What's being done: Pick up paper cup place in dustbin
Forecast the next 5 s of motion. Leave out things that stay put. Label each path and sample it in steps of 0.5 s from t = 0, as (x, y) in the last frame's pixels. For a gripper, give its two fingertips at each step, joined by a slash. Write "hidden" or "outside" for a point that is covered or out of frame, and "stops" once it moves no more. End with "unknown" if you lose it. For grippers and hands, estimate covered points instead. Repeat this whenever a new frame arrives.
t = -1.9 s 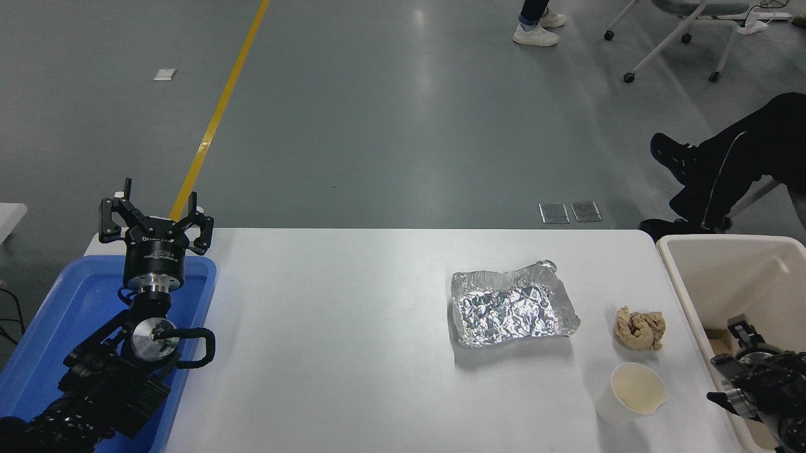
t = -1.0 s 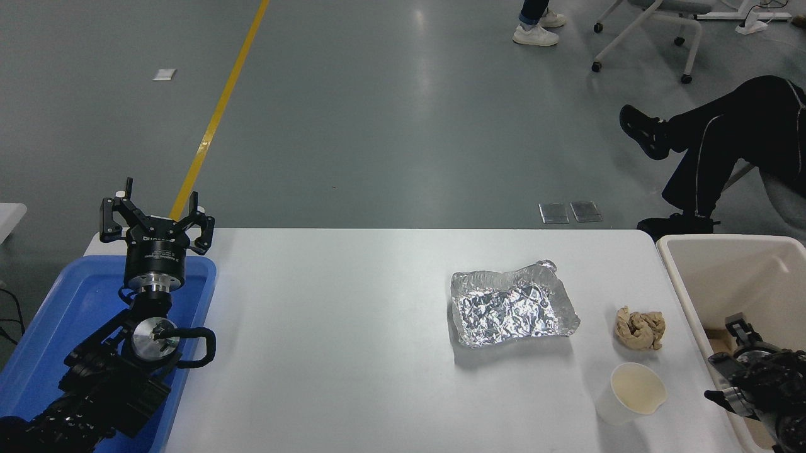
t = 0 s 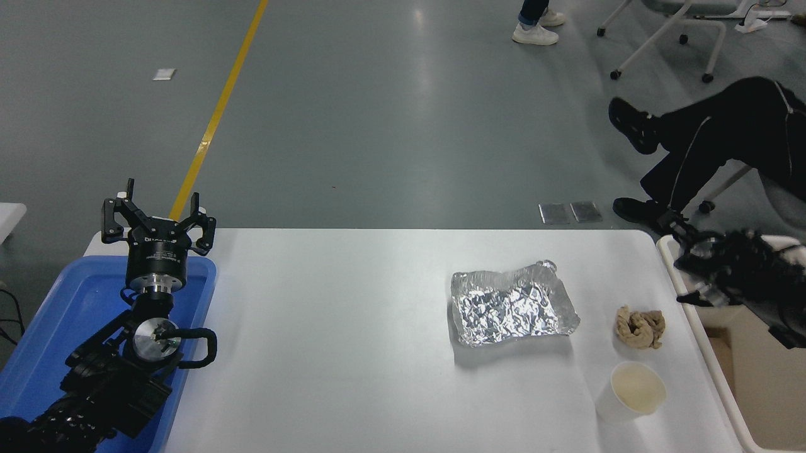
white paper cup: (632, 393) (632, 393) (632, 393) (632, 393) (632, 393) (632, 393) (632, 393) (635, 393) (650, 388) (656, 351) (655, 276)
robot's right gripper: (673, 219)/(712, 253) (583, 140)/(633, 163) (520, 195)/(586, 203) (538, 224)/(609, 226) (585, 286)/(652, 299) (614, 354)/(678, 374) (638, 390)/(703, 415) (652, 398)/(691, 416) (676, 413)/(676, 413) (673, 373)/(673, 373) (678, 284)/(678, 284)

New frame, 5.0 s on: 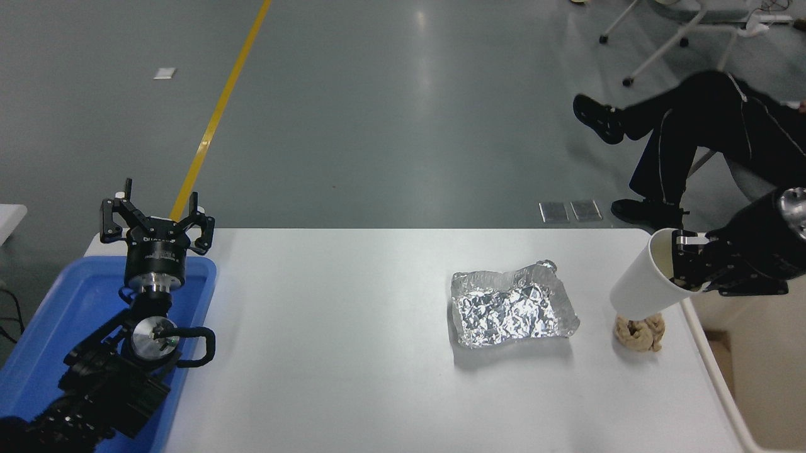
white paper cup: (655, 274) (681, 216) (712, 258) (717, 271) (746, 287) (772, 313) hidden hidden hidden hidden hidden
robot's right gripper: (678, 282)/(678, 282) (700, 232)/(700, 232) (734, 280)/(734, 280) (734, 287)/(734, 287) (771, 305)/(771, 305) (770, 309)/outside (753, 295)/(802, 334) (668, 232)/(714, 265) (591, 242)/(651, 263) (585, 235)/(657, 244) (626, 240)/(693, 262)

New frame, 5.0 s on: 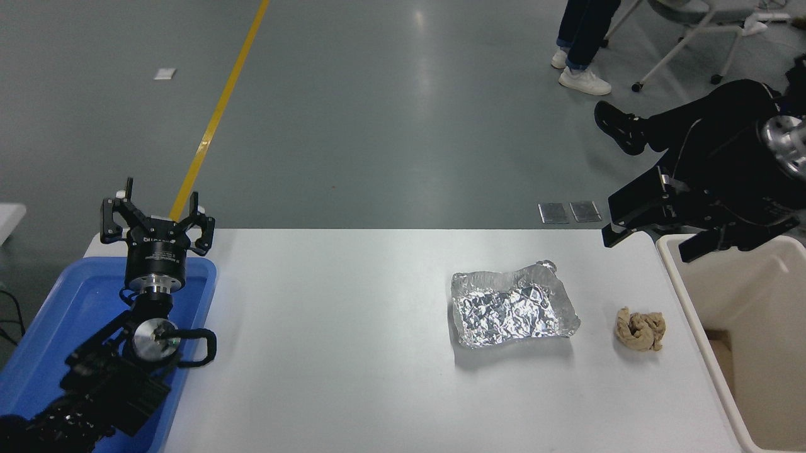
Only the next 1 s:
robot's right gripper: (627, 241)/(694, 263) (628, 274)/(683, 305) (624, 265)/(677, 298)

